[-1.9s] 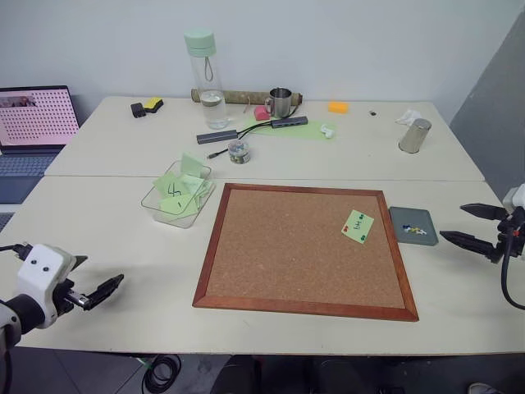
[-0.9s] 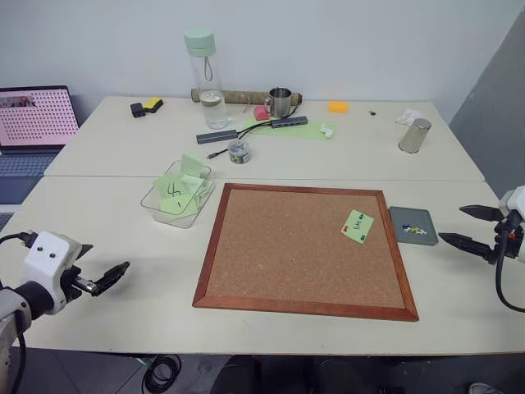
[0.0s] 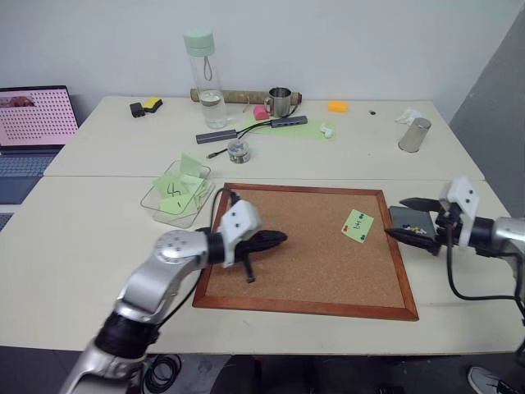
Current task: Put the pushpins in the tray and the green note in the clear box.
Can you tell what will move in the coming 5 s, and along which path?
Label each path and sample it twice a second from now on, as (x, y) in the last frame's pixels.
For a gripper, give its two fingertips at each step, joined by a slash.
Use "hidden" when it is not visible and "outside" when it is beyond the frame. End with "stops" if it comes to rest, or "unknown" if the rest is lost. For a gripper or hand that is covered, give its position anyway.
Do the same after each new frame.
green pushpin: (362, 216) (362, 216) (362, 216) (360, 215) (364, 200) hidden hidden hidden hidden hidden hidden
green pushpin: (363, 237) (363, 237) (363, 237) (363, 237) (361, 235) (361, 235) (361, 235) (361, 235) (361, 235) (362, 234) (387, 214)
left gripper: (284, 235)/(287, 238) (303, 239)/(304, 241) stops
right gripper: (399, 202)/(384, 231) (376, 196)/(358, 219) (365, 206)/(356, 217) (360, 211)/(357, 215) (363, 197)/(362, 200) (404, 204)/(402, 207) (394, 212)/(387, 222) (369, 218)/(357, 237) (363, 226)/(356, 236) (361, 231)/(359, 234) (387, 211)/(385, 214)

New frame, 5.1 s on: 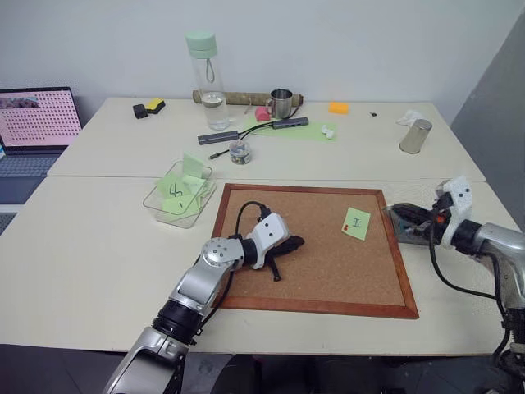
green paper note: (356, 223) (355, 223) (355, 223) (355, 223) (355, 222) (354, 213) (342, 203) (335, 203) (333, 205) (331, 207) (320, 208)
green pushpin: (393, 209) hidden (416, 220) (416, 220) (416, 220) hidden hidden hidden hidden hidden hidden
red pushpin: (345, 227) (345, 227) (345, 227) (345, 227) (344, 227) (344, 218) (334, 220) (328, 223) (326, 224) (323, 225) (354, 199)
left gripper: (304, 239)/(304, 241) (303, 240)/(304, 242) (303, 240)/(304, 242) (302, 240)/(303, 242) (302, 240)/(303, 242) (297, 231)/(302, 236) (313, 211)/(318, 213) (325, 206)/(328, 208) (329, 204)/(332, 206) (333, 203)/(335, 204) (322, 198)/(324, 199)
right gripper: (393, 206)/(391, 209) (414, 207)/(399, 215) (365, 212)/(350, 230) (349, 218)/(340, 228) (344, 224)/(342, 227) (344, 216)/(342, 219) (333, 217)/(332, 222) (327, 221)/(326, 225) (325, 222)/(324, 226) (322, 223)/(321, 227) (354, 196)/(351, 200)

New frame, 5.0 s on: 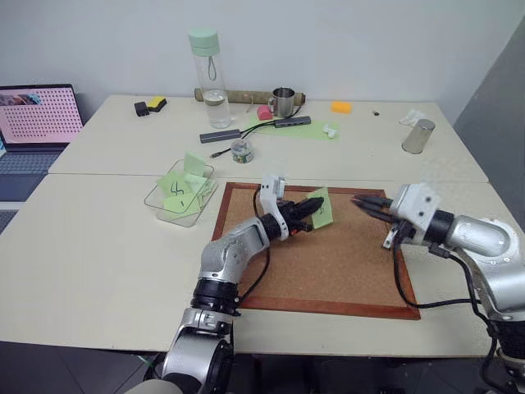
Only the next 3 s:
green paper note: (320, 208) (315, 193) (296, 185) (274, 176) (202, 170) (175, 177) (177, 203)
red pushpin: (354, 199) hidden hidden hidden (408, 226) stops
left gripper: (322, 198)/(324, 199) (317, 182)/(319, 184) (300, 174)/(301, 176) (277, 164)/(279, 166) (208, 158)/(210, 161) (176, 156)/(183, 159) (166, 152)/(191, 158)
right gripper: (354, 196)/(351, 200) (413, 216)/(411, 218) (407, 196)/(394, 212) (392, 175)/(374, 204) (354, 147)/(341, 193) (328, 163)/(320, 208) (329, 167)/(322, 211)

